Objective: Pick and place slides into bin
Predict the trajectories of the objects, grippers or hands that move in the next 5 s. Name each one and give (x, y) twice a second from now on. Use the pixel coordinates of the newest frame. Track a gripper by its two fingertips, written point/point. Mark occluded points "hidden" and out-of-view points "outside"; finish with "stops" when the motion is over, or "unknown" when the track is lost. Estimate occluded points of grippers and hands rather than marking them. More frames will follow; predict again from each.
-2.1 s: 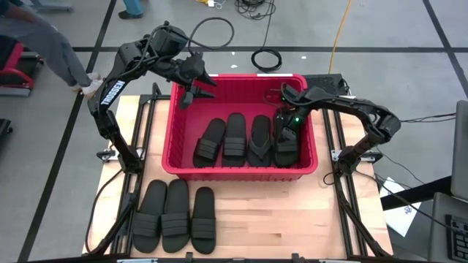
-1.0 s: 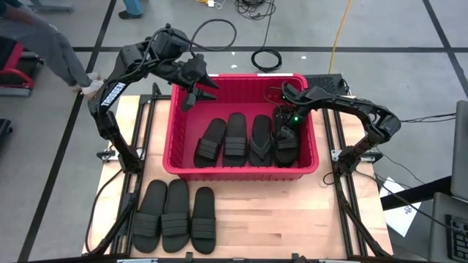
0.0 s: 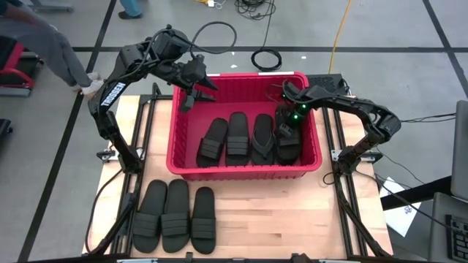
robot's left gripper: (216, 90)/(214, 100) (216, 90)/(214, 100) (217, 92)/(214, 103) (217, 92)/(215, 102) (197, 73)/(196, 86) (179, 100)/(179, 100) (184, 98)/(184, 99) (194, 138)/(194, 138) (193, 134)/(193, 134) (172, 144)/(172, 144) (182, 190)/(182, 190)
robot's right gripper: (279, 136)/(282, 132) (277, 136)/(282, 131) (273, 131)/(279, 125) (267, 116)/(272, 111) (288, 85)/(290, 76) (310, 105)/(310, 105) (308, 104)/(308, 103) (303, 108)/(303, 108) (310, 124)/(310, 123) (324, 121)/(324, 121) (327, 115)/(327, 115)

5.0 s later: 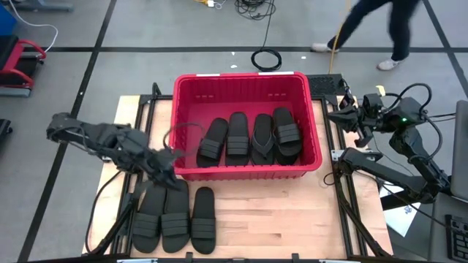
black slide sandal: (203, 221) (203, 221) (203, 221) (204, 221) (205, 222) (205, 222) (205, 222) (205, 223) (204, 228) (201, 225) (188, 172)
robot's left gripper: (182, 190)/(182, 190) (201, 211)/(201, 211) (201, 220)/(198, 227) (200, 219)/(196, 231) (210, 222)/(207, 234) (213, 211)/(210, 223) (203, 221)/(199, 233) (210, 227)/(206, 238) (208, 234)/(207, 235) (199, 249)/(199, 249) (183, 185)/(183, 185)
robot's right gripper: (327, 115)/(327, 115) (329, 128)/(329, 128) (330, 133)/(330, 133) (329, 134)/(329, 134) (329, 133)/(329, 133) (329, 133)/(329, 133) (330, 135)/(330, 135) stops

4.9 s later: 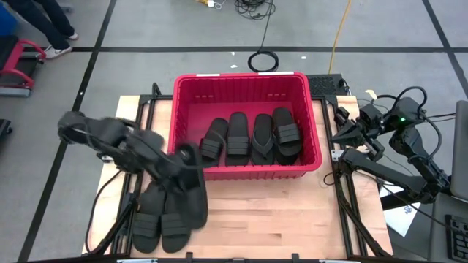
black slide sandal: (192, 186) (199, 132) (243, 109) (267, 108) (264, 123) (264, 127) (263, 131) stops
robot's left gripper: (186, 200)/(186, 200) (177, 146)/(177, 147) (238, 110)/(238, 110) (266, 113)/(266, 113) (262, 120)/(262, 120) (269, 128)/(269, 128) (258, 135)/(258, 135) (262, 138)/(262, 138) (263, 137)/(263, 138) (266, 133)/(262, 139) (269, 128)/(264, 135)
robot's right gripper: (332, 139)/(332, 139) (327, 124)/(327, 124) (326, 120)/(326, 120) (323, 120)/(323, 120) (314, 120)/(314, 120) stops

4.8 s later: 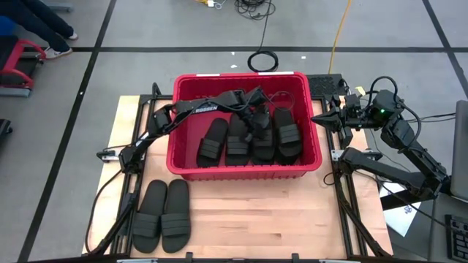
robot's left gripper: (267, 131)/(263, 138) (268, 127)/(264, 134) (267, 130)/(263, 137) (267, 124)/(263, 131) (266, 120)/(263, 128) (242, 100)/(242, 101) (190, 116)/(190, 116) (192, 149)/(192, 149) (171, 143)/(171, 143) (177, 128)/(177, 128) (179, 112)/(179, 113)
robot's right gripper: (312, 118)/(312, 118) (311, 119)/(311, 119) (311, 119)/(311, 119) (311, 119)/(311, 119) (311, 120)/(311, 120) (311, 121)/(311, 121) (311, 120)/(311, 120) (311, 117)/(311, 117) (310, 112)/(310, 112) (308, 109)/(308, 109) (300, 92)/(300, 92)

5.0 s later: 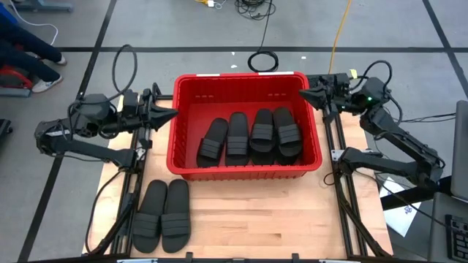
large black slide sandal: (175, 216) (175, 216) (175, 216) (175, 216) (175, 216) (175, 216) (175, 216) (175, 216) (175, 216) (168, 222) (170, 184)
robot's left gripper: (179, 112)/(179, 113) (179, 106)/(179, 106) (179, 110)/(179, 111) (180, 149)/(179, 152) (169, 190)/(165, 199) (165, 215)/(163, 223) (168, 211)/(166, 220) (177, 215)/(175, 225) (174, 219)/(172, 226) (155, 245)/(155, 245) (146, 209)/(146, 209)
robot's right gripper: (300, 92)/(300, 92) (285, 112)/(282, 108) (295, 124)/(289, 116) (277, 136)/(274, 128) (275, 134)/(273, 126) (275, 136)/(273, 128) (275, 136)/(273, 128) (275, 134)/(273, 127) (275, 133)/(273, 126) (274, 131)/(273, 123) (273, 124)/(272, 117)

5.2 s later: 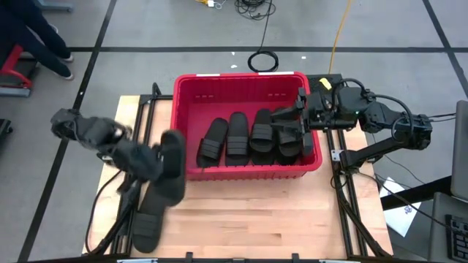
large black slide sandal: (171, 168) (202, 128) (228, 121) (234, 122) (235, 132) (237, 133) (238, 134) (238, 137) stops
robot's left gripper: (158, 186)/(158, 186) (197, 135)/(197, 135) (223, 123)/(223, 123) (228, 132)/(228, 132) (232, 140)/(232, 140) (236, 138)/(236, 138) (234, 142)/(234, 142) (234, 145)/(234, 145) stops
robot's right gripper: (273, 123)/(272, 116) (274, 127)/(273, 120) (277, 119)/(277, 119) (279, 115)/(279, 115) (281, 118)/(281, 118) (281, 118)/(281, 118) (281, 120)/(281, 120) (282, 122)/(282, 122) (282, 122)/(282, 122) (283, 122)/(283, 122) (286, 121)/(286, 121)

